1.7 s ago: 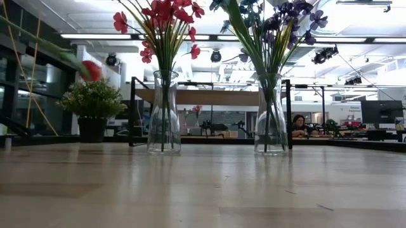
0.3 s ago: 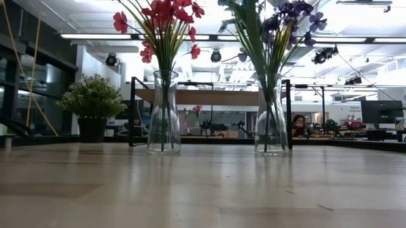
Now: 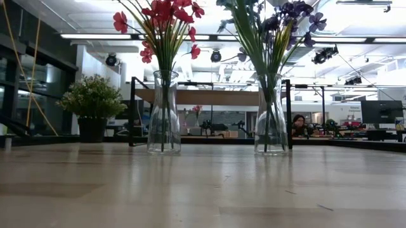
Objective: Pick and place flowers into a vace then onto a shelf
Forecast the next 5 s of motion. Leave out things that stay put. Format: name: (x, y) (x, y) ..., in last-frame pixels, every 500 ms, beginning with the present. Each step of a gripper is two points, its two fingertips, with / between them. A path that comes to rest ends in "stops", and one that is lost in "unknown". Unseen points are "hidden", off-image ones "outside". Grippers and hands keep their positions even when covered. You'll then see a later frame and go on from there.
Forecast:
red tulip with green stem: hidden hidden hidden hidden hidden hidden (114, 4) (114, 8) (114, 13) (118, 22) (124, 32)
robot's left gripper: outside outside outside outside outside outside outside outside (119, 10)/(121, 8) (123, 42)/(125, 40) (139, 45)/(140, 43)

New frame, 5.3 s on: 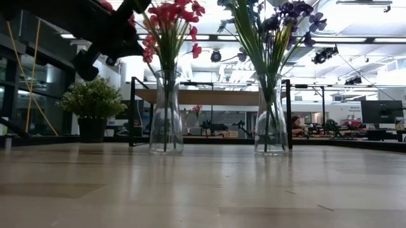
red tulip with green stem: (130, 38) (143, 32) (146, 31) (148, 34) (150, 37) (151, 40) (153, 46) (155, 54) (158, 65) (158, 71) (158, 71)
robot's left gripper: (144, 51)/(146, 49) (151, 43)/(153, 40) (152, 41)/(154, 39) (154, 44)/(156, 42) (156, 49)/(158, 47) (161, 52)/(163, 50) (164, 58)/(166, 55) (166, 62)/(169, 59) (160, 69)/(170, 62) (153, 75)/(165, 68) (147, 72)/(160, 64)

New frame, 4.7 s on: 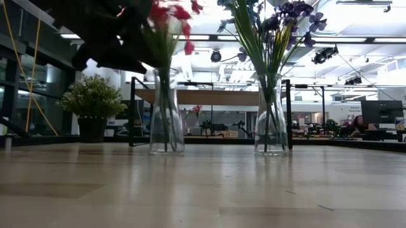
robot's left gripper: (147, 72)/(160, 65) (143, 77)/(156, 69) (126, 93)/(138, 84) (105, 110)/(118, 102) (67, 131)/(84, 119) (120, 101)/(133, 87) (140, 102)/(155, 91) (147, 91)/(160, 85) (148, 99)/(162, 95) (151, 109)/(165, 103) (147, 110)/(168, 102)

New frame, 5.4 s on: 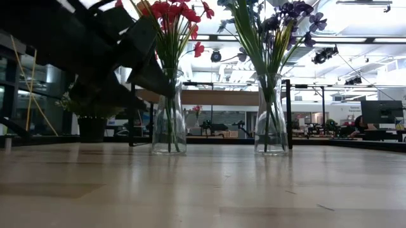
red tulip with green stem: (161, 72) (161, 72) (162, 72) (162, 72) (162, 72) (163, 72) (163, 72) (163, 69) (162, 51) (154, 27) (148, 18)
glass vase with red flowers: (169, 112) (169, 112) (169, 112) (169, 112) (169, 112) (169, 112) (169, 112) (168, 109) (167, 87) (158, 52) (151, 33)
robot's left gripper: (146, 109)/(176, 95) (151, 89)/(178, 81) (157, 93)/(184, 88) (160, 99)/(187, 95) (160, 99)/(186, 96) (160, 99)/(186, 96) (163, 105)/(187, 101) (168, 102)/(184, 100) (174, 78)/(190, 75) (163, 39)/(177, 37) (150, 20)/(164, 16)

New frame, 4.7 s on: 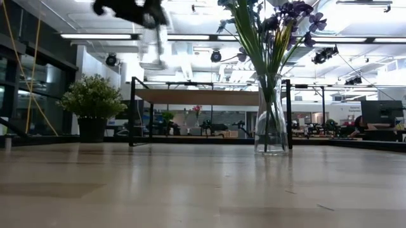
red tulip with green stem: (150, 22) (147, 15) (152, 17) (156, 20) (166, 29) (165, 33) (165, 37) (167, 41) stops
glass vase with red flowers: (153, 39) (148, 28) (154, 33) (159, 38) (169, 55) (169, 60) (170, 65) (171, 69) stops
robot's left gripper: (155, 28)/(169, 25) (146, 19)/(160, 17) (146, 27)/(159, 25) (154, 33)/(166, 30) (165, 49)/(177, 47) (166, 59)/(178, 58) (166, 57)/(178, 56) (167, 63)/(178, 63) (165, 69)/(177, 68) (167, 69)/(179, 68) (161, 73)/(183, 71)

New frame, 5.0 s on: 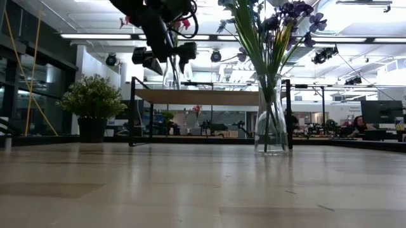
robot's left gripper: (161, 73)/(183, 71) (161, 69)/(184, 67) (161, 62)/(184, 60) (157, 54)/(180, 54) (149, 30)/(170, 25) (146, 14)/(165, 4) (145, 15)/(162, 5) (141, 19)/(157, 10) (140, 20)/(157, 11) (138, 22)/(160, 7) (135, 25)/(156, 6)
robot's right gripper: outside outside outside outside outside outside outside/(359, 4) (381, 52)/(379, 57) (370, 77)/(370, 83) (343, 87)/(342, 92) (324, 80)/(324, 87)

